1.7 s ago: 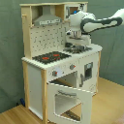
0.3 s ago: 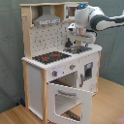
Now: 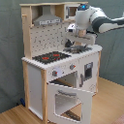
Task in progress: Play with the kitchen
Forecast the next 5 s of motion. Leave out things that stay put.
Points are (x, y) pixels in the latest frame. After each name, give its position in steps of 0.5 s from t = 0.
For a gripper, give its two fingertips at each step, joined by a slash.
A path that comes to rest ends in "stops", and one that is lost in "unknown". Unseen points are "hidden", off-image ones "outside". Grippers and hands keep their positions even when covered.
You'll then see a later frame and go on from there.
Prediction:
gripper: (74, 44)/(84, 47) (70, 49)/(81, 53) (65, 54)/(77, 58) (62, 60)/(73, 64) (59, 68)/(71, 71) (62, 78)/(74, 81) (67, 91)/(80, 93) (68, 95)/(81, 98) (67, 97)/(80, 101) (67, 100)/(78, 105) (67, 104)/(78, 108)

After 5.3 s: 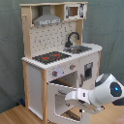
white oven door with window and grey handle: (69, 107) (69, 107) (69, 107) (69, 107) (69, 107) (69, 107) (69, 106) (70, 104) (69, 102) (69, 101) (68, 99)
gripper: (68, 106)/(79, 111) (69, 105)/(79, 111) (70, 105)/(80, 112) (72, 107)/(81, 115) (73, 106)/(82, 114) (74, 105)/(82, 113) (76, 104)/(83, 111) (79, 102)/(85, 109) (80, 96)/(85, 104) (79, 94)/(83, 103) (78, 93)/(81, 102)

